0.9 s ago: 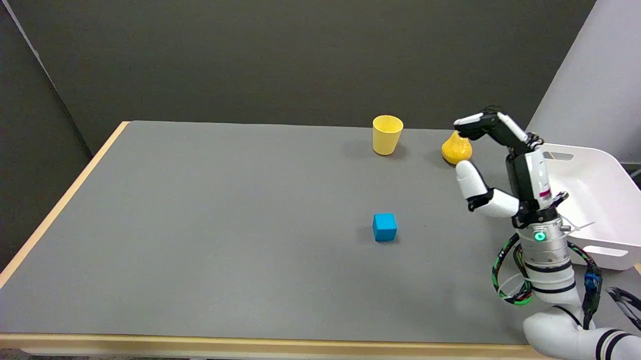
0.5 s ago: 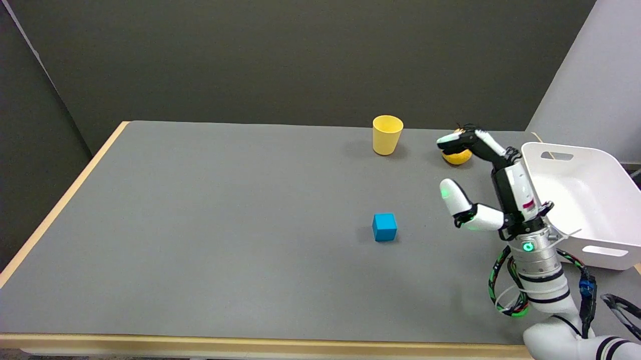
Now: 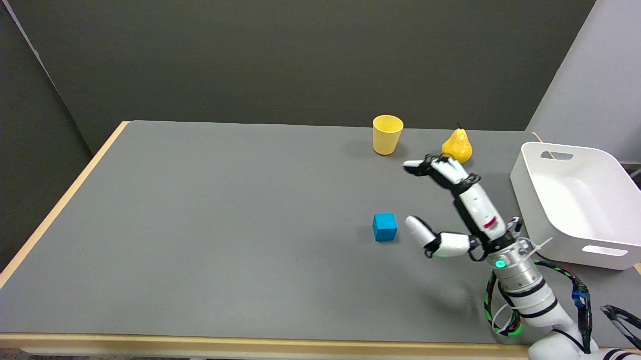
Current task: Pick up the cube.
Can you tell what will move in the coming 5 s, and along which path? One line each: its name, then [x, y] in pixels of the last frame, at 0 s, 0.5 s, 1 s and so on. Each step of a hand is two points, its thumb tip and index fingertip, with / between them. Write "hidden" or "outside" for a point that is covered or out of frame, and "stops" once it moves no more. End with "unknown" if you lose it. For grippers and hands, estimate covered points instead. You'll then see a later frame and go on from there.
blue cube: [385, 227] [385, 227] [385, 227] [385, 227] [385, 227] [385, 227] [384, 226] [385, 222] [385, 227] [369, 237] [369, 237]
white robot hand: [409, 219]/[405, 166] [383, 250]/[373, 199] [377, 260]/[365, 211] [378, 257]/[366, 209] [385, 245]/[373, 200] [388, 240]/[375, 199] [388, 237]/[375, 202] [394, 232]/[378, 205] [401, 231]/[381, 204] [388, 233]/[377, 191] [388, 235]/[377, 190]

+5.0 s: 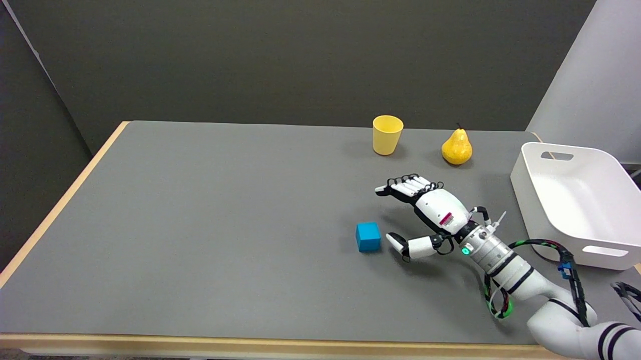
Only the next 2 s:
white robot hand: [388, 235]/[377, 190] [379, 245]/[367, 198] [371, 254]/[357, 206] [365, 258]/[350, 211] [365, 254]/[347, 212]

